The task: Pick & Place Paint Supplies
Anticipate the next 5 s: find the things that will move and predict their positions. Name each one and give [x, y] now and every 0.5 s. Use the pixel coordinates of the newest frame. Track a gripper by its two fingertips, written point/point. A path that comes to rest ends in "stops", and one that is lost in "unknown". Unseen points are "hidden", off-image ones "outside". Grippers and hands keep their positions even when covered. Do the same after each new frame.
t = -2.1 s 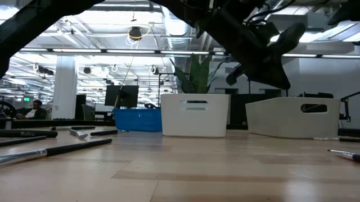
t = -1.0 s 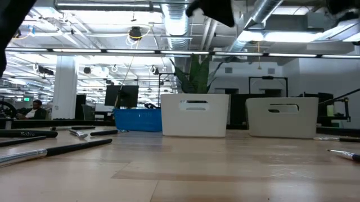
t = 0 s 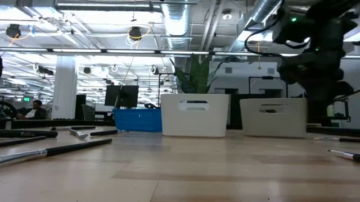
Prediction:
white plastic bin: [274, 118] [256, 117] [255, 117] [255, 117] [255, 117] [255, 117] [255, 117] [255, 117] [255, 117] [253, 118] [252, 118]
robot's left gripper: outside [158, 7]/[158, 7] [116, 88]/[116, 88] [113, 118]/[113, 118] [120, 113]/[120, 113] [112, 111]/[112, 111] [118, 119]/[118, 119] [115, 98]/[116, 98] [120, 74]/[120, 74] [120, 71]/[120, 71] [121, 62]/[121, 62]
robot's right gripper: [311, 117]/[311, 117] [284, 115]/[284, 115] [288, 82]/[288, 82] [303, 70]/[303, 70] [311, 72]/[311, 72] [313, 71]/[313, 71] [312, 70]/[312, 70] [317, 90]/[317, 90] [298, 122]/[298, 122] [294, 122]/[294, 122] [335, 87]/[335, 87]

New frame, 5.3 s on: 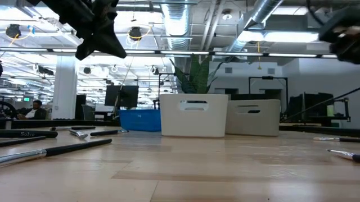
robot's left gripper: [126, 57]/[126, 57] [129, 52]/[129, 52] [130, 51]/[130, 51] [132, 53]/[132, 53] [134, 53]/[134, 53] [134, 53]/[134, 53] [134, 53]/[134, 53] [134, 53]/[134, 53] [134, 53]/[134, 53] [134, 53]/[134, 53] [136, 51]/[136, 51]

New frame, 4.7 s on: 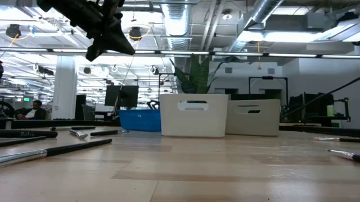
pink paint bottle: hidden hidden hidden hidden hidden hidden hidden [296, 65] [222, 57] [196, 67] [199, 89]
robot's left gripper: [134, 54]/[134, 54] [136, 51]/[136, 51] [138, 49]/[138, 49] [138, 47]/[138, 47] [138, 47]/[138, 47] [138, 45]/[138, 45] [139, 43]/[139, 43] [137, 39]/[137, 39] [135, 39]/[135, 39] [134, 43]/[134, 43] [134, 44]/[134, 44]
robot's right gripper: outside outside outside outside outside outside outside [239, 48]/[242, 52] [203, 34]/[207, 41] [180, 31]/[185, 40] [189, 58]/[193, 65]

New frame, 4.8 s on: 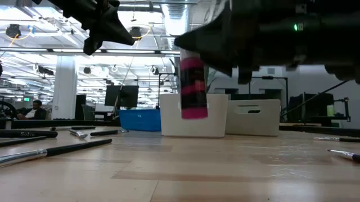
pink paint bottle: [193, 80] [209, 102] [210, 106] [211, 108] [210, 109] [209, 109] [209, 109] [209, 109] [209, 109] [209, 109] [212, 108]
robot's left gripper: [134, 44]/[134, 44] [134, 44]/[134, 44] [134, 42]/[134, 42] [133, 42]/[133, 42] [133, 41]/[133, 41] [129, 34]/[129, 34] [128, 33]/[128, 33] stops
robot's right gripper: [182, 48]/[186, 56] [196, 67]/[200, 72] [197, 70]/[200, 75] [196, 75]/[199, 81] [193, 69]/[199, 82] [200, 25]/[203, 43] [227, 16]/[221, 36] [218, 47]/[210, 60] [215, 62]/[208, 71] [211, 76]/[203, 82] [207, 83]/[203, 86]

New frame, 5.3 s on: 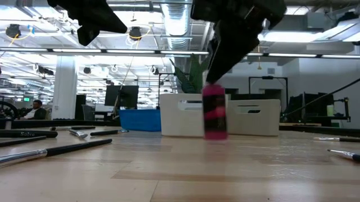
pink paint bottle: [214, 107] [226, 107] [238, 107] [248, 109] [249, 112] stops
robot's left gripper: [127, 31]/[127, 31] [126, 33]/[126, 33] [131, 40]/[131, 40] [133, 46]/[133, 46] [133, 47]/[133, 47] [133, 47]/[133, 47] [112, 65]/[113, 63] [34, 80]/[28, 73] outside outside outside
robot's right gripper: [210, 79]/[208, 82] [236, 42]/[239, 45] [241, 79]/[245, 80] [244, 99]/[248, 99] [243, 103]/[248, 103] [237, 85]/[247, 87] [238, 62]/[247, 67] [239, 64]/[248, 69] stops

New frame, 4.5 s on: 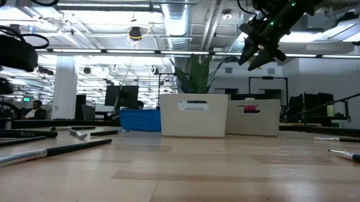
thick black-handled paintbrush: [25, 134] [25, 134] [25, 134] [26, 132] [44, 105] [104, 61] [159, 56] [178, 79] [182, 95] [185, 99] hidden
robot's left gripper: outside outside outside outside outside [88, 69]/[88, 69] [153, 56]/[153, 56] [175, 81]/[175, 81] [175, 88]/[175, 88] [176, 85]/[178, 82] [175, 87]/[178, 81]

